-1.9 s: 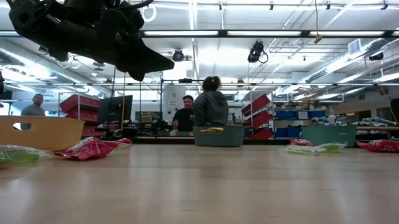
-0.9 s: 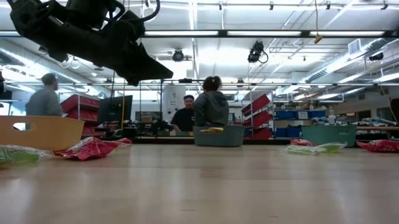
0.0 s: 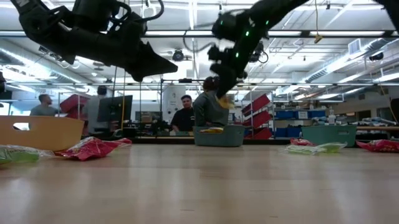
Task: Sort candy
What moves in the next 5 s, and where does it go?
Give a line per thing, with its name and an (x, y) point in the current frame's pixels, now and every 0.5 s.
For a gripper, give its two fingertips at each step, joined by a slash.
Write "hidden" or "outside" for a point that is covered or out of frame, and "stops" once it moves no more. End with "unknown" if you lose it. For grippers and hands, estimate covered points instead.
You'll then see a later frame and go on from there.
yellow candy packet: (224, 101) (224, 123) (219, 128) (218, 128) (214, 128) (213, 128) stops
gray plastic bin: (219, 136) (219, 136) (219, 136) (219, 136) (216, 136) (215, 136) (210, 136) (207, 136) stops
robot's left gripper: (177, 69)/(177, 69) (175, 80)/(175, 80) (174, 84)/(174, 84) (172, 90)/(172, 90) (172, 89)/(172, 89) (173, 82)/(173, 82) (174, 83)/(174, 83) (174, 83)/(174, 83) (174, 83)/(174, 83) (175, 82)/(175, 82) (173, 87)/(173, 87)
robot's right gripper: (218, 98)/(218, 98) (219, 126)/(220, 126) (214, 113)/(220, 111) (225, 124)/(225, 124) (213, 110)/(213, 110) (248, 115)/(248, 115) (241, 128)/(241, 128) (231, 107)/(231, 107) (228, 119)/(228, 119) (222, 119)/(222, 119) (219, 129)/(219, 129)

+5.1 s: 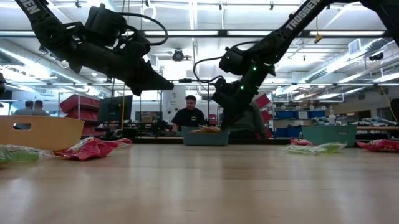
green plastic bin: (329, 136) (329, 136) (329, 136) (329, 136) (329, 136) (329, 136) (329, 136) (329, 136) (329, 136) (327, 136) (307, 136)
red candy packet: (302, 144) (302, 144) (302, 144) (301, 144) (300, 143) (300, 144) (301, 143) (305, 137) (313, 122) (315, 122) hidden
robot's left gripper: (173, 87)/(173, 87) (172, 91)/(172, 91) (170, 94)/(170, 94) (169, 94)/(169, 94) (169, 95)/(169, 95) (166, 101)/(166, 101) stops
robot's right gripper: (222, 129)/(222, 129) (250, 102)/(250, 102) (297, 131)/(297, 129) (304, 151)/(301, 146) (285, 123)/(286, 123) (300, 130)/(298, 129) (304, 148)/(298, 144) (296, 134)/(296, 134) (308, 119)/(309, 118) (314, 129)/(315, 129) (290, 137)/(290, 137)

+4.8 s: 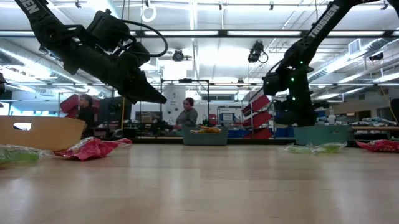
green plastic bin: (322, 136) (284, 136) (278, 136) stops
red candy packet: (380, 146) (380, 146) (380, 146) (380, 146) (380, 146) (381, 146) (371, 144) (317, 129) (275, 121) hidden hidden
robot's right gripper: (307, 138)/(307, 137) (269, 135)/(270, 134) (249, 108)/(253, 107) (283, 99)/(283, 99) (356, 126)/(356, 122) (368, 143)/(373, 136) (380, 147)/(380, 147) (295, 104)/(295, 104) (275, 124)/(276, 123) (276, 120)/(280, 118) (269, 93)/(271, 93)

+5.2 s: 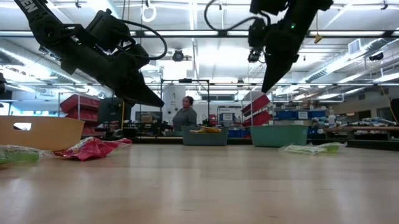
red candy packet: hidden hidden hidden hidden hidden (300, 94) (269, 108) hidden (266, 125) hidden hidden
robot's left gripper: (163, 105)/(163, 105) (161, 107)/(161, 107) (161, 108)/(161, 108) (155, 116)/(155, 115) stops
robot's right gripper: (264, 91)/(264, 91) (321, 100)/(320, 101) outside outside outside (286, 89)/(286, 89) (265, 122)/(266, 121) (263, 125)/(267, 121) (262, 116)/(266, 113) (260, 130)/(260, 130) (274, 104)/(275, 104)

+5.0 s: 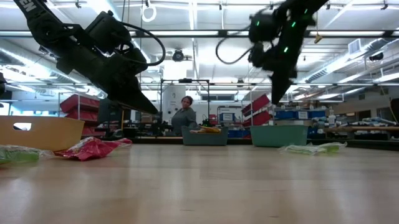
robot's left gripper: (156, 113)/(156, 113) (154, 115)/(154, 115) (154, 115)/(154, 114) (154, 115)/(154, 115) (153, 116)/(153, 116) (156, 113)/(156, 113) (160, 108)/(160, 108) (156, 113)/(156, 113) (154, 112)/(154, 112) (145, 109)/(145, 109) (124, 118)/(125, 118)
robot's right gripper: (274, 104)/(275, 104) (362, 71)/(361, 71) outside outside outside outside (308, 90)/(308, 90) (281, 123)/(282, 123) (285, 131)/(286, 129) (272, 93)/(272, 93) (247, 73)/(247, 73)

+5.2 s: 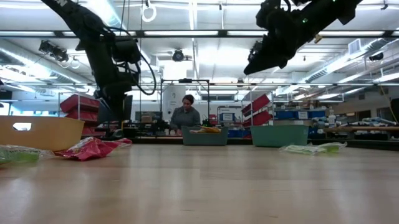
red candy packet: (118, 143) (120, 142) (121, 141) (140, 118) (164, 88) (188, 68) (216, 83) (243, 98) (259, 107) hidden hidden
robot's left gripper: (119, 120)/(121, 121) (113, 136)/(120, 141) (116, 144)/(120, 146) (151, 124)/(151, 124) (180, 74)/(180, 73) (182, 69)/(182, 68) (186, 69)/(182, 63) (177, 75)/(174, 70) (167, 86)/(164, 82) (167, 86)/(164, 83) (164, 90)/(162, 87)
robot's right gripper: (246, 73)/(246, 73) (244, 61)/(244, 61) (244, 61)/(244, 61) (241, 57)/(241, 59) (211, 48)/(213, 52) (187, 53)/(188, 57) (197, 51)/(197, 51) (243, 68)/(243, 68) (262, 112)/(262, 112) (273, 126)/(273, 126) (265, 122)/(272, 123)

